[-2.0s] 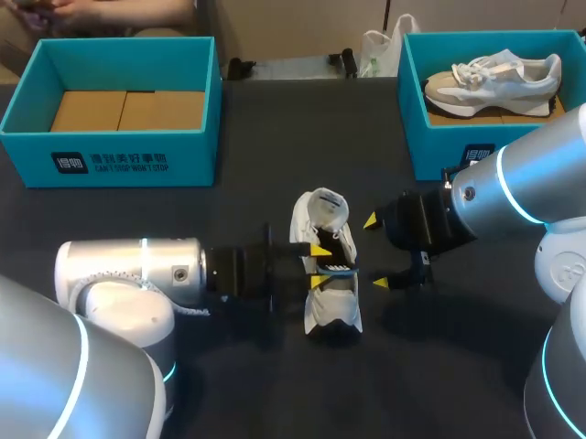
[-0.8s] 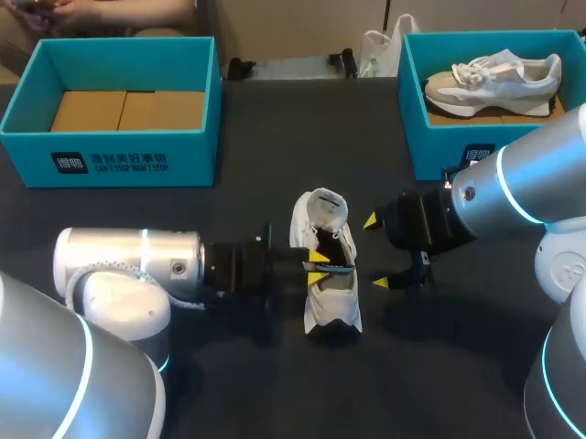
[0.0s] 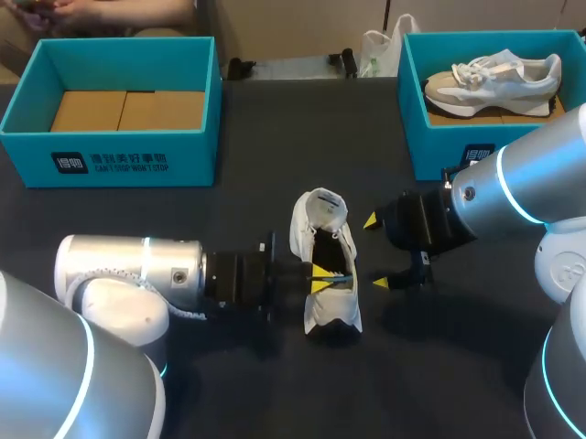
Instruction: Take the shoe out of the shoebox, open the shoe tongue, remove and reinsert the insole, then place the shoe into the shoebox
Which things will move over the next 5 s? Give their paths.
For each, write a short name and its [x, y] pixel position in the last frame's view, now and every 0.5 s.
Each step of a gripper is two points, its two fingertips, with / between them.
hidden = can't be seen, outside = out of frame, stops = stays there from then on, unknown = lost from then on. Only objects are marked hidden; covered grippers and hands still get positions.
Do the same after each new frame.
robot's left gripper: [331, 279]/[331, 281] [332, 262]/[331, 281] [328, 248]/[326, 275] [312, 235]/[304, 275] [312, 234]/[288, 278] [317, 232]/[282, 277] [319, 231]/[282, 275] [317, 239]/[277, 280] [321, 231]/[273, 261] [324, 219]/[283, 231] [320, 212]/[317, 212]
robot's right gripper: [378, 281]/[370, 232] [378, 281]/[370, 232] [378, 281]/[370, 232] [378, 281]/[370, 232] [378, 281]/[370, 232] [385, 272]/[378, 224] [416, 251]/[406, 204] [456, 235]/[440, 189] [479, 220]/[462, 174] stops

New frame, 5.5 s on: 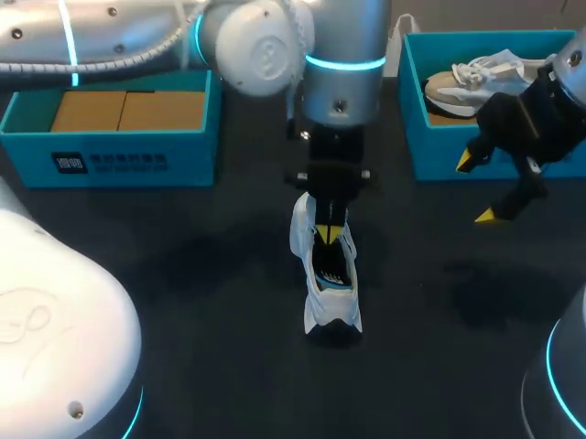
robot's left gripper: [328, 239]/[327, 239] [331, 256]/[330, 256] [326, 266]/[325, 266] [326, 277]/[325, 277] [326, 279]/[325, 279] [330, 291]/[329, 291] [331, 296]/[330, 296] [332, 311]/[331, 311] [333, 300]/[332, 300] [328, 297]/[327, 297] [333, 280]/[332, 280]

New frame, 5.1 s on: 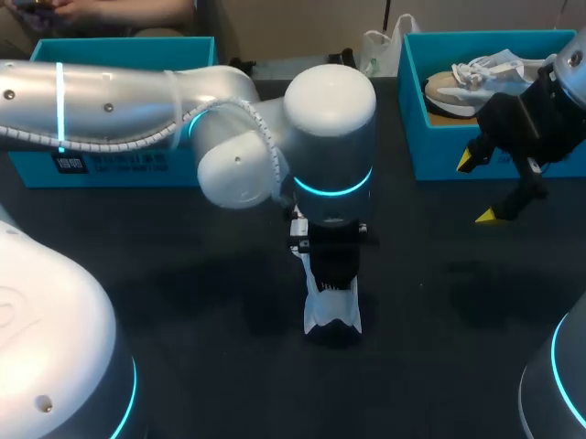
robot's left gripper: [334, 273]/[333, 273] [326, 258]/[325, 258] [339, 255]/[309, 257] [346, 253]/[297, 253] [351, 237]/[301, 235] [351, 215]/[301, 211] [342, 195]/[297, 193] [329, 202]/[314, 200] [330, 211]/[312, 210] [330, 216]/[311, 216] [331, 237]/[314, 237]

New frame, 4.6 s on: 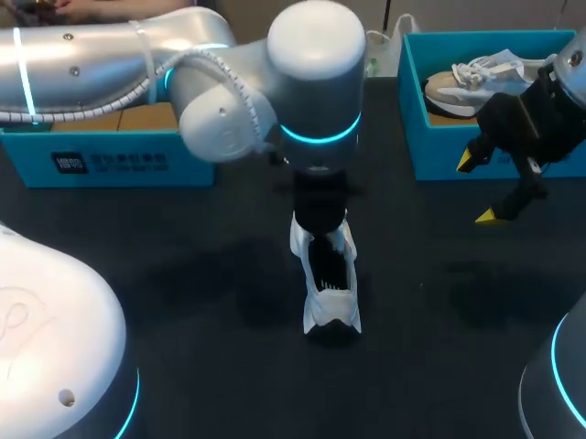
robot's left gripper: [331, 220]/[312, 220] [331, 240]/[315, 240] [327, 251]/[313, 251] [330, 241]/[319, 241] [327, 258]/[318, 259] [330, 246]/[317, 247] [332, 257]/[320, 259] [324, 240]/[299, 246] [328, 237]/[276, 250] [327, 234]/[285, 263] [330, 247]/[311, 291]

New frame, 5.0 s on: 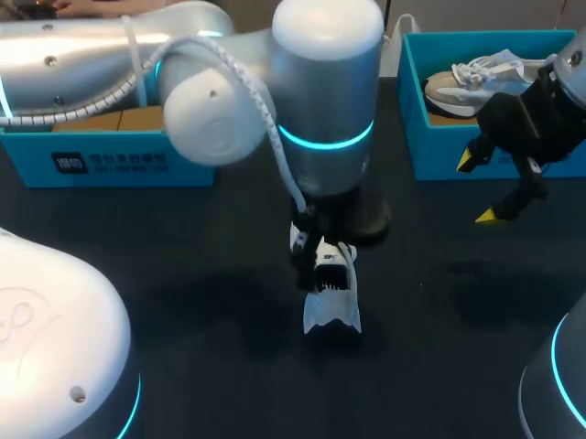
white and black sneaker: [327, 263] [327, 263] [327, 263] [327, 263] [326, 263] [324, 262] [319, 236] [313, 203] [317, 166] [279, 142] [224, 126]
robot's left gripper: [330, 247]/[311, 291] [323, 267]/[332, 314] [326, 287]/[339, 334] [330, 291]/[339, 338] [328, 309]/[333, 336] [327, 325]/[329, 335] [326, 311]/[327, 320] [323, 274]/[324, 284] [318, 238]/[317, 248] [274, 209]/[273, 218] [212, 171]/[211, 179]

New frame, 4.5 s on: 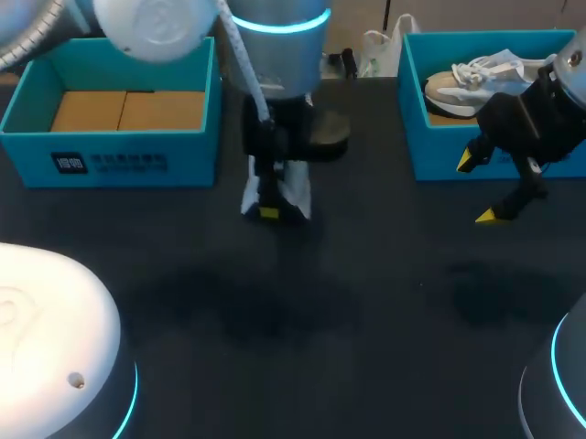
white and black sneaker: [279, 142] [224, 126] [169, 110] [118, 94] [76, 77] [56, 67] [51, 60] [47, 54] [41, 49] [36, 44] [48, 43]
robot's left gripper: [274, 209]/[273, 218] [212, 171]/[211, 179] [157, 156]/[154, 163] [96, 141]/[94, 148] [51, 125]/[49, 131] [39, 103]/[37, 109] [36, 93]/[35, 99] [36, 93]/[35, 99] [27, 85]/[25, 91] [21, 80]/[18, 85] [18, 80]/[12, 84]

